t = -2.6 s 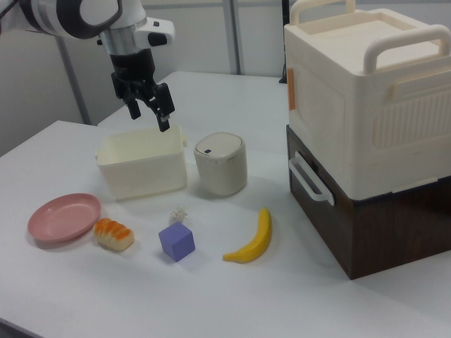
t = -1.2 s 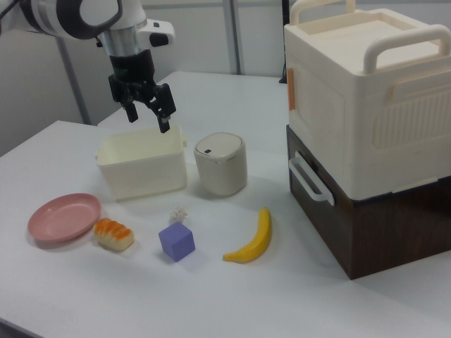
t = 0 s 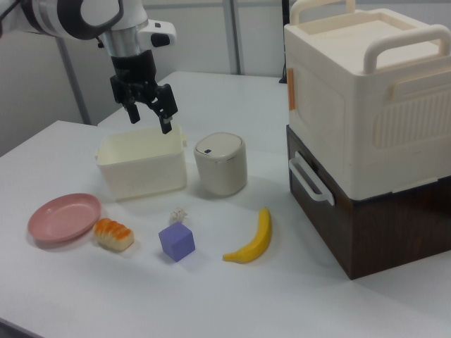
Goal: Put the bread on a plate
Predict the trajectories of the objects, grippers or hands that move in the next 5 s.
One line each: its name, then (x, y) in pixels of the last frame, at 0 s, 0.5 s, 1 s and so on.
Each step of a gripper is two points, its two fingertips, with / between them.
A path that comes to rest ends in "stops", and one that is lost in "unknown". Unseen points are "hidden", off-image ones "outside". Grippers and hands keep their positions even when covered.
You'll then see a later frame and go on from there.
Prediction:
gripper: (168, 132)/(139, 123) (169, 135)/(140, 128) (172, 135)/(142, 130) (174, 135)/(143, 131) (173, 137)/(142, 133) (170, 145)/(136, 143) (156, 153)/(119, 157) (133, 167)/(97, 176) (127, 171)/(89, 183) (121, 170)/(87, 185) (112, 187)/(77, 200)

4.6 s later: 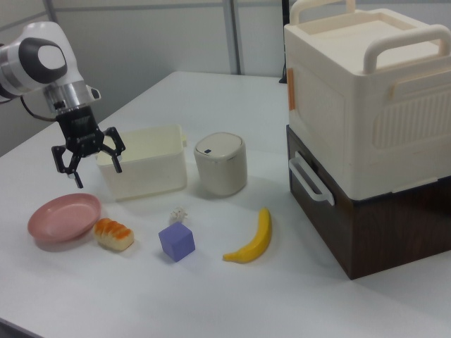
orange-topped bread roll: (113, 234) (113, 234) (113, 234) (113, 234) (113, 235) (111, 235) (103, 226) (94, 217) (83, 211) (72, 206) (60, 202)
pink plate: (65, 218) (65, 218) (65, 218) (65, 218) (65, 218) (65, 218) (65, 218) (65, 218) (61, 216) (57, 213) (54, 211)
gripper: (119, 173)/(84, 188) (112, 191)/(77, 205) (126, 203)/(95, 218) (133, 213)/(102, 228) (133, 228)/(104, 243) (124, 238)/(114, 243) (121, 235)/(117, 237) (109, 215)/(106, 217) (88, 218)/(85, 220) (80, 216)/(77, 218) (66, 206)/(63, 207)

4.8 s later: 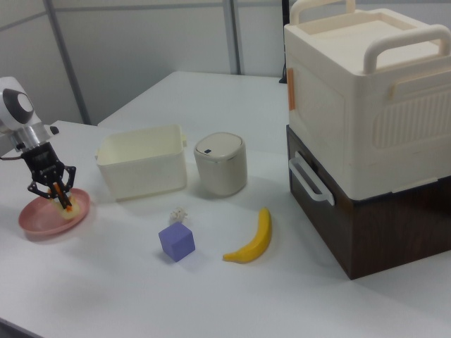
orange-topped bread roll: (64, 202) (52, 202) (47, 204) (51, 207) (54, 210) stops
gripper: (70, 208)/(67, 209) (56, 207)/(53, 208) (53, 210)/(50, 211) (63, 204)/(44, 212) (84, 175)/(53, 187) (136, 123)/(106, 126) (172, 116)/(135, 112) (180, 136)/(143, 127) (181, 132)/(150, 121) (183, 133)/(154, 120) (179, 132)/(151, 120)

